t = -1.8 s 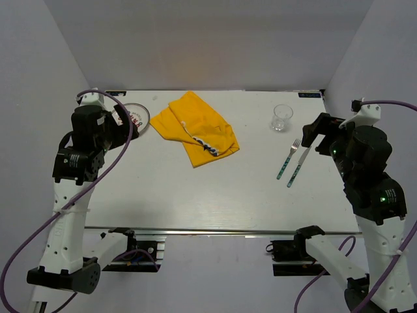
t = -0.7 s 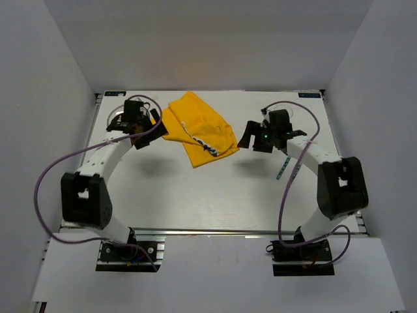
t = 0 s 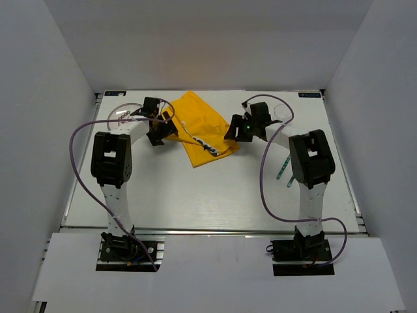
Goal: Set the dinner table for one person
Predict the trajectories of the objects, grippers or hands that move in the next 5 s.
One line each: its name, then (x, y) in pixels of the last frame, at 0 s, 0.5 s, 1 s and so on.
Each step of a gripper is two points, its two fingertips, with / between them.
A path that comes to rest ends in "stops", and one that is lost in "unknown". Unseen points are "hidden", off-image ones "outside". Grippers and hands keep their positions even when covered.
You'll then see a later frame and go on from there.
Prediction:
yellow Pikachu placemat: (195, 129) (197, 129) (200, 134) (204, 135) (204, 142) (205, 147) (204, 148) (202, 153) (200, 156) (203, 151) (203, 145)
robot's left gripper: (163, 143)/(177, 135) (171, 137)/(171, 137) (167, 129)/(167, 129) (160, 116)/(160, 116) (155, 123)/(155, 123) (143, 112)/(160, 104) (159, 161)/(175, 152) (150, 176)/(164, 165) (151, 177)/(167, 166) (159, 168)/(174, 158) (162, 150)/(177, 140)
robot's right gripper: (225, 138)/(235, 139) (227, 140)/(227, 140) (239, 132)/(239, 132) (262, 139)/(262, 139) (269, 160)/(269, 160) (262, 169)/(282, 172) (240, 140)/(257, 142) (216, 162)/(230, 161) (235, 160)/(252, 160) (235, 158)/(252, 159) (244, 140)/(263, 142)

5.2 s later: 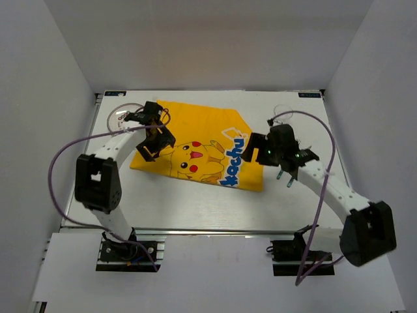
yellow Pikachu placemat: (202, 145) (202, 145) (202, 145) (202, 145) (202, 145) (203, 145) (203, 145) (204, 143) (205, 133) (208, 122) (210, 87)
robot's left gripper: (155, 160)/(171, 148) (144, 182)/(156, 166) (133, 181)/(141, 166) (136, 171)/(141, 161) (139, 165)/(139, 165) (141, 163)/(141, 163) (143, 162)/(143, 162) (144, 156)/(144, 156) (136, 112)/(136, 112) (141, 67)/(141, 67) (156, 54)/(156, 54)
robot's right gripper: (242, 157)/(260, 160) (244, 179)/(258, 188) (243, 176)/(256, 184) (241, 176)/(254, 183) (241, 175)/(253, 185) (254, 177)/(262, 193) (255, 186)/(256, 189) (260, 184)/(260, 184) (269, 132)/(269, 132) (277, 70)/(277, 70) (265, 42)/(265, 42)

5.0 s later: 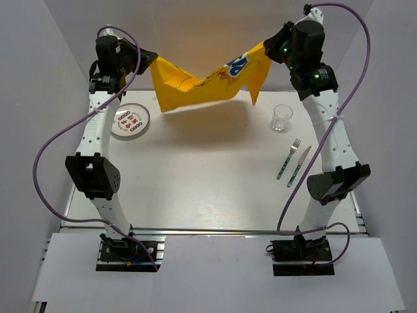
yellow Pikachu placemat: (210, 86) (209, 128) (208, 149) stops
robot's left gripper: (156, 54)/(156, 54) (160, 123)/(160, 123) (145, 156)/(159, 142) (162, 157)/(175, 143) (162, 156)/(175, 142) (162, 154)/(175, 141) (160, 153)/(173, 140) (159, 152)/(172, 139) (157, 156)/(171, 143) (154, 142)/(169, 129) (128, 126)/(144, 110)
robot's right gripper: (265, 42)/(265, 42) (257, 140)/(257, 140) (254, 149)/(269, 154) (248, 141)/(265, 146) (250, 142)/(268, 146) (249, 140)/(267, 143) (249, 142)/(266, 146) (247, 139)/(264, 142) (246, 137)/(263, 140) (243, 123)/(261, 127) (245, 122)/(263, 123)

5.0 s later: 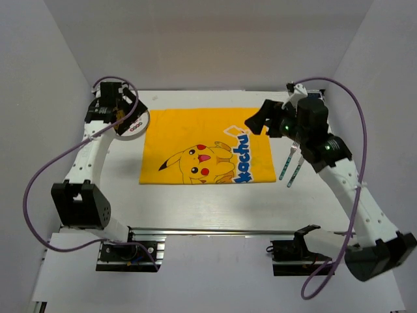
white plate with red pattern: (128, 120) (128, 120) (128, 120) (129, 116) (133, 100) (169, 105) (209, 138) (209, 140) (208, 144) stops
robot's left gripper: (128, 126)/(144, 110) (116, 143)/(124, 125) (116, 146)/(120, 128) (117, 129)/(117, 129) (118, 125)/(118, 125) (161, 116)/(161, 116) (190, 144)/(190, 144) (190, 143)/(190, 143) (187, 151)/(193, 145) (165, 151)/(180, 139) (155, 149)/(174, 142)
robot's right gripper: (245, 122)/(263, 123) (247, 143)/(262, 140) (240, 161)/(250, 157) (239, 160)/(248, 156) (241, 155)/(251, 150) (249, 149)/(263, 148) (252, 150)/(268, 150) (253, 152)/(269, 151) (253, 152)/(269, 152) (270, 127)/(289, 135) (291, 106)/(306, 114)

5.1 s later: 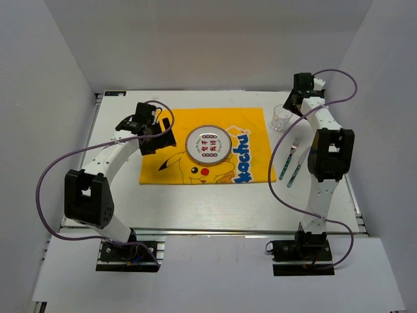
clear drinking glass: (281, 117) (281, 117) (259, 117) (253, 107) (249, 106) (249, 113) stops
robot's left gripper: (156, 152)/(175, 145) (159, 154)/(177, 148) (158, 156)/(177, 149) (158, 156)/(177, 149) (158, 156)/(177, 149) (158, 156)/(177, 149) (150, 156)/(170, 149) (137, 157)/(158, 148) stops
robot's right gripper: (291, 110)/(306, 117) (292, 117)/(292, 117) (269, 114)/(269, 114) (268, 98)/(268, 98) (259, 109)/(259, 109) (255, 110)/(263, 112) (274, 97)/(294, 104) (295, 169)/(313, 178) (293, 168)/(305, 175) (295, 171)/(298, 172) (297, 171)/(299, 172)

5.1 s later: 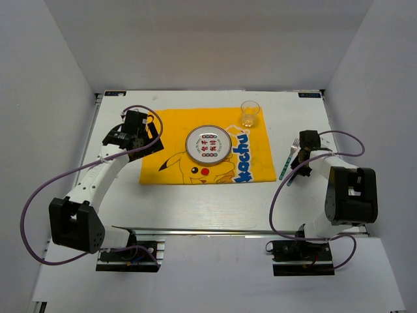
knife with teal handle: (300, 166) (306, 146) (268, 148) (257, 153) (253, 150) (255, 152) stops
fork with teal handle: (289, 159) (289, 159) (289, 159) (289, 159) (289, 159) (289, 159) (289, 159) (289, 159) (289, 159) (267, 142) (216, 105)
robot's left gripper: (138, 156)/(159, 148) (139, 156)/(159, 148) (139, 157)/(160, 149) (139, 158)/(160, 150) (140, 157)/(160, 149) (140, 156)/(161, 149) (141, 156)/(161, 149) (141, 156)/(161, 149) (140, 156)/(161, 149) (137, 155)/(158, 147) (109, 155)/(128, 141)
robot's right gripper: (297, 171)/(299, 173) (302, 149)/(305, 150) (264, 157)/(266, 157) (255, 157)/(257, 157) (253, 156)/(255, 156) (255, 160)/(258, 160) (250, 155)/(268, 156) (279, 151)/(297, 158) (282, 161)/(290, 165) (287, 149)/(288, 149) (182, 120)/(183, 120)

